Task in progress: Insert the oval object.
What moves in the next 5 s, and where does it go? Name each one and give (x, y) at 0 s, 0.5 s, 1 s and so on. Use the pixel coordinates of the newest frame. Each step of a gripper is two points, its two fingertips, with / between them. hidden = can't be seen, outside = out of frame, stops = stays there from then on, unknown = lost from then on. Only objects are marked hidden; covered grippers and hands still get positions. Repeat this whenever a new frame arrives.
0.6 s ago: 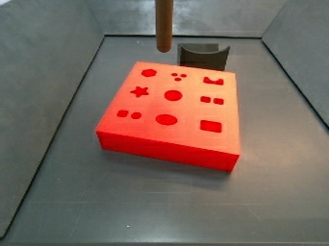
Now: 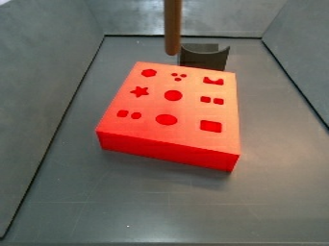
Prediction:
brown oval peg: (173, 15) (188, 15) (199, 15) (194, 11) (193, 12) (186, 13) (180, 15) (182, 17) (185, 21) (182, 37) (179, 51)
gripper: outside outside outside outside outside outside outside outside outside (175, 3)/outside (173, 37)/(183, 28)

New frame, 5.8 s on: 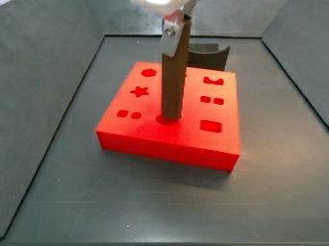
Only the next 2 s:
brown oval peg: (174, 70) (172, 76) (171, 77) (169, 84) (167, 88)
gripper: (166, 53)/(176, 42) (163, 60)/(173, 49) (163, 61)/(171, 49) (155, 63)/(165, 52) (160, 82)/(169, 70)

